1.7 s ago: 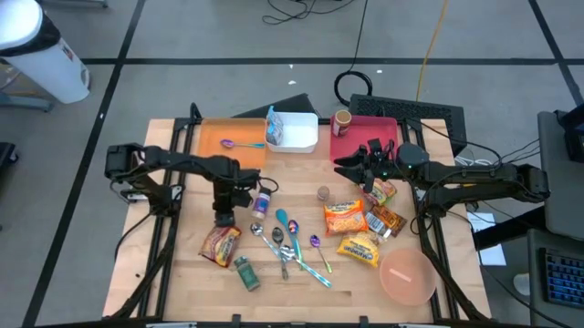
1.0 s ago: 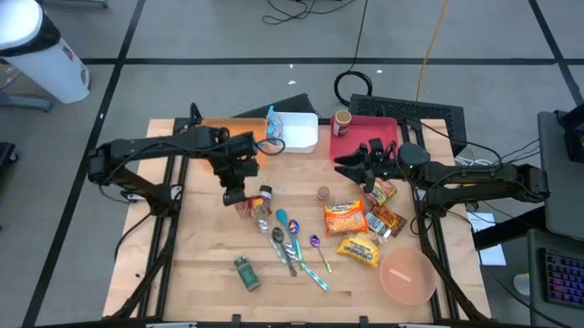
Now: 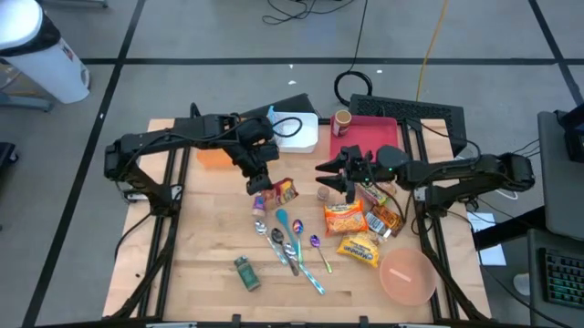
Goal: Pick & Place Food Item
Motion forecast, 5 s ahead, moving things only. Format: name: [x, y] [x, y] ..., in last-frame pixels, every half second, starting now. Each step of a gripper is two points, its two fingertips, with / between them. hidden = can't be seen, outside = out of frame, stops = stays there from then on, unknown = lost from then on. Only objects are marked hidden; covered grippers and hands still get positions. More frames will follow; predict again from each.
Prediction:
dark red snack bag: [278, 194] [288, 194] [297, 195] [302, 195] [303, 194] [303, 195] [303, 195] [304, 185] stops
robot's left gripper: [272, 189]/[272, 189] [284, 190]/[284, 190] [292, 189]/[292, 189] [297, 187]/[297, 187] [297, 186]/[297, 187] [297, 175]/[298, 180] [308, 162]/[310, 169] [300, 168]/[302, 175] [300, 168]/[302, 176] [303, 174]/[305, 180] [304, 176]/[304, 176]
robot's right gripper: [316, 178]/[315, 169] [309, 185]/[307, 175] [308, 186]/[307, 177] [308, 185]/[307, 178] [307, 182]/[307, 182] [307, 183]/[307, 183] [308, 185]/[308, 185] [309, 175]/[309, 175] stops

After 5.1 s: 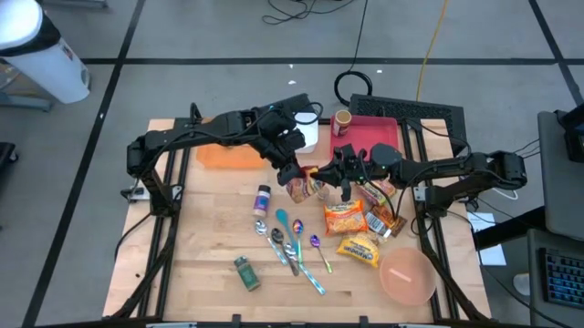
dark red snack bag: [304, 184] [304, 185] [302, 179] [300, 158] [292, 132] [284, 106] [283, 114] [283, 123] [283, 129] stops
robot's left gripper: [304, 176]/[304, 177] [304, 178]/[304, 178] [303, 173]/[304, 173] [300, 151]/[301, 151] [297, 106]/[297, 106] [284, 101]/[284, 101] [283, 113]/[283, 113] [282, 118]/[282, 118] [279, 120]/[279, 120] [284, 120]/[284, 120] [285, 125]/[285, 125]
robot's right gripper: [310, 174]/[310, 174] [310, 174]/[310, 174] [311, 168]/[311, 162] [324, 141]/[324, 134] [326, 139]/[328, 132] [326, 143]/[328, 136] stops

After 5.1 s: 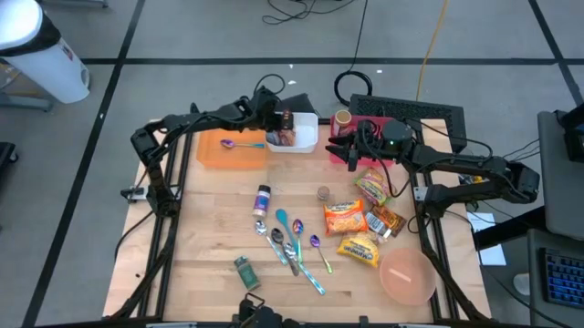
robot's left gripper: [284, 124]/[285, 124] [284, 121]/[285, 121] [284, 120]/[289, 120] [287, 102]/[293, 101] [290, 101]/[294, 103] [291, 109]/[296, 113] [300, 113]/[304, 118] [291, 120]/[295, 126] [290, 115]/[295, 120] [278, 88]/[283, 94] [255, 101]/[259, 107]

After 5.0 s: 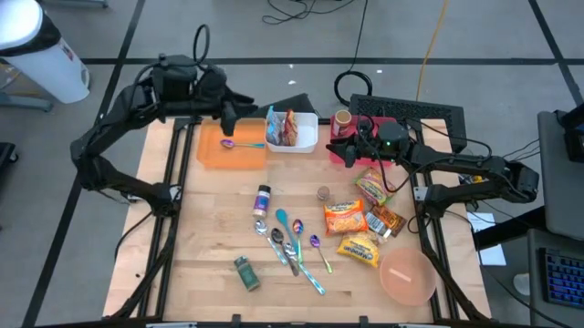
robot's left gripper: [255, 101]/[259, 107] [282, 114]/[283, 122] [293, 149]/[294, 155] [274, 131]/[272, 137] [256, 145]/[254, 151] [266, 152]/[265, 157] [273, 149]/[273, 156] [273, 143]/[273, 149] [257, 179]/[258, 183] [248, 183]/[253, 187] [249, 187]/[255, 191]
robot's right gripper: [326, 145]/[330, 141] [326, 145]/[330, 141] [326, 145]/[330, 141] [326, 145]/[330, 141] [326, 141]/[328, 138] [332, 128]/[329, 118] [324, 142]/[324, 125] [324, 136]/[326, 119] [320, 149]/[321, 132] [315, 155]/[318, 138] [312, 158]/[315, 142]

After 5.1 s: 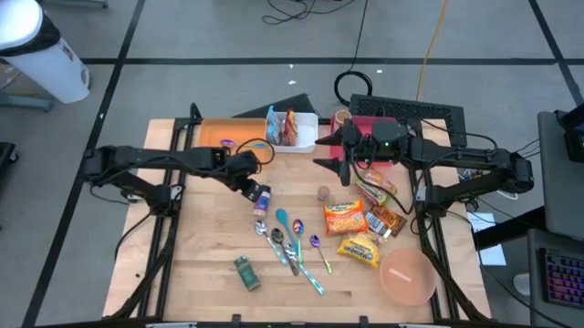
spice bottle with purple label: [262, 201] [262, 201] [262, 201] [262, 201] [262, 201] [263, 199] [274, 196] [295, 185] [302, 173] [301, 174] [303, 178]
robot's left gripper: [249, 186]/[255, 190] [246, 197]/[261, 201] [249, 204]/[267, 205] [251, 213]/[267, 214] [251, 214]/[266, 214] [253, 211]/[265, 211] [258, 213]/[268, 215] [293, 196]/[299, 201] [300, 185]/[305, 192] stops
robot's right gripper: [313, 161]/[315, 144] [322, 173]/[320, 156] [333, 181]/[330, 163] [335, 184]/[331, 167] [335, 184]/[331, 168] [335, 184]/[331, 168] [335, 184]/[331, 167] [337, 186]/[330, 170] [324, 181]/[317, 169] [317, 161]/[311, 149] [312, 173]/[306, 162]

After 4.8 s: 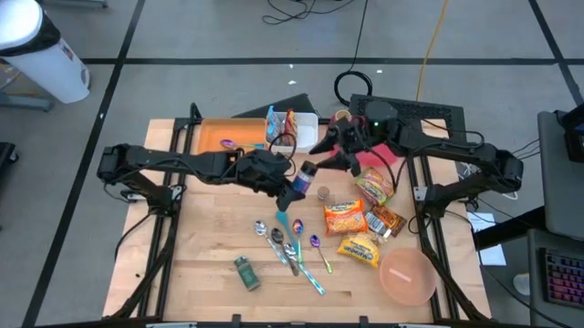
spice bottle with purple label: [303, 178] [302, 178] [302, 178] [302, 178] [302, 179] [303, 176] [305, 174] [309, 160] [313, 143] [332, 133] [349, 128]
robot's left gripper: [300, 188]/[305, 195] [301, 187]/[306, 195] [302, 185]/[307, 193] [302, 186]/[306, 194] [302, 186]/[306, 194] [301, 186]/[307, 195] [302, 180]/[308, 190] [288, 159]/[292, 167] [257, 129]/[263, 139] [249, 116]/[256, 125] [246, 110]/[255, 120]
robot's right gripper: [315, 167]/[309, 155] [309, 175]/[303, 164] [309, 175]/[303, 164] [310, 174]/[303, 164] [310, 174]/[305, 167] [310, 175]/[305, 168] [311, 171]/[306, 164] [312, 162]/[308, 156] [313, 142]/[313, 133] [336, 124]/[341, 115] [347, 124]/[353, 114]

